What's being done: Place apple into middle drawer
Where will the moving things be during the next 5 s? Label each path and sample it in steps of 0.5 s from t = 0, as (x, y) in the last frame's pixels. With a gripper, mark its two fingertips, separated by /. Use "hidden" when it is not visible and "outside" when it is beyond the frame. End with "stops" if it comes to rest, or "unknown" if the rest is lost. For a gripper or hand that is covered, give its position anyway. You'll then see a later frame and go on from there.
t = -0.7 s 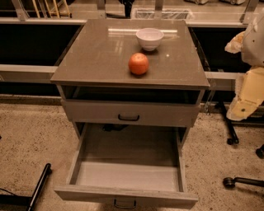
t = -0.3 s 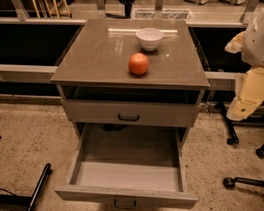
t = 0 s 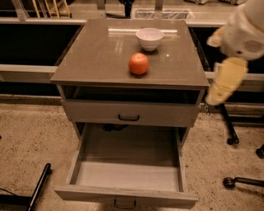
red apple: (139, 64) (139, 64) (139, 64) (139, 64) (139, 64) (139, 64) (138, 64) (137, 66) (136, 68) (140, 71) (138, 73)
robot gripper with yellow fingers: (212, 102)/(208, 42) (168, 75)/(171, 30) (150, 68)/(156, 30) (145, 71)/(151, 36) (140, 75)/(146, 42) (138, 78)/(142, 49) (136, 75)/(138, 54) (135, 74)/(136, 58) (134, 77)/(135, 60) (141, 82)/(137, 61) (139, 84)/(135, 62)

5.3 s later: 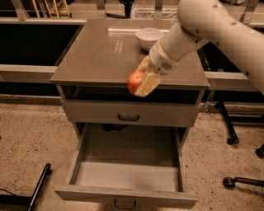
red apple: (139, 83) (140, 107) (139, 111) (137, 118) (137, 130) (138, 135) (137, 141) (139, 141) (138, 145) (137, 148) (135, 156)
robot gripper with yellow fingers: (139, 94)/(137, 73) (139, 117)/(138, 98) (137, 121)/(137, 102) (136, 128)/(135, 110) (137, 139)/(136, 120) (138, 144)/(137, 127) (137, 149)/(137, 133) (137, 149)/(139, 134) (137, 153)/(138, 137) (136, 156)/(137, 140) (136, 164)/(136, 145)

